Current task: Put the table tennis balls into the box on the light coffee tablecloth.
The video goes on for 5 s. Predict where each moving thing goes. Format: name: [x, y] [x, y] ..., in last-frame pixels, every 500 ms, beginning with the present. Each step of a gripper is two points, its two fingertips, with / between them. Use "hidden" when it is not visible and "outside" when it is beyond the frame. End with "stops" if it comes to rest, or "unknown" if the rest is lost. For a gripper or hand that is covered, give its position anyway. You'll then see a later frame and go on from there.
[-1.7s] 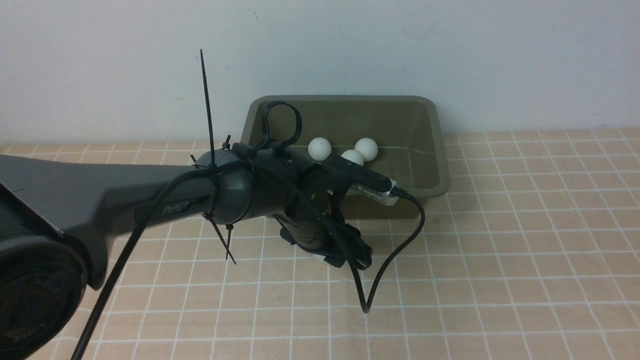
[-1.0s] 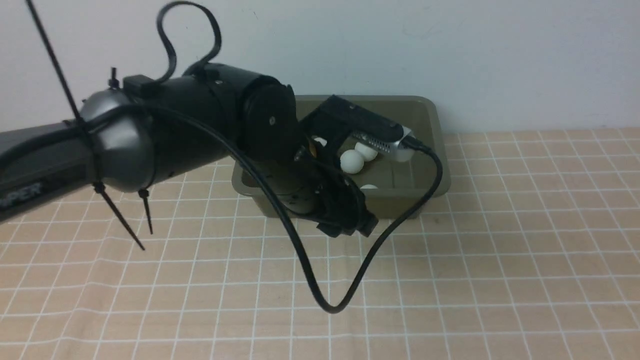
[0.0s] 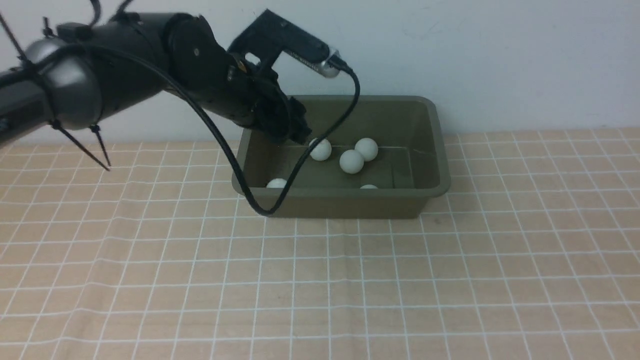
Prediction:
white table tennis ball: [278, 189] [296, 193] [307, 196] stops
robot's left gripper: [276, 108]/[300, 125] [233, 39]/[261, 59] [230, 39]/[257, 63] [219, 38]/[245, 63] [229, 39]/[256, 63] [230, 39]/[257, 63] [245, 37]/[272, 58] [237, 42]/[265, 63] outside/[31, 76] [79, 225]/[115, 241] [94, 291]/[127, 303]
robot's right gripper: outside outside outside outside outside outside stops

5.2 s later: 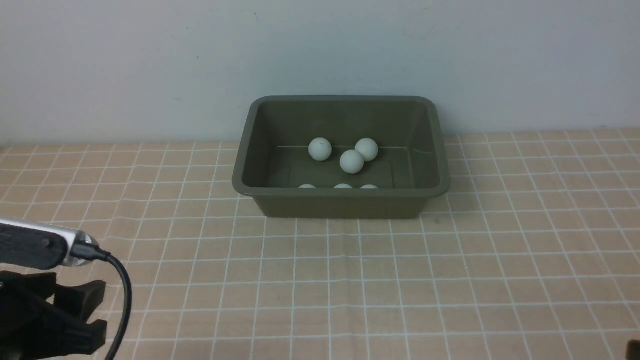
robot's left gripper: [62, 283]/[98, 291] outside outside outside outside outside stops
robot's right gripper: [639, 353]/outside [638, 353]/outside [638, 353]/outside [638, 353]/outside [638, 353]/outside [638, 354]/outside [638, 354]/outside [638, 354]/outside outside outside outside

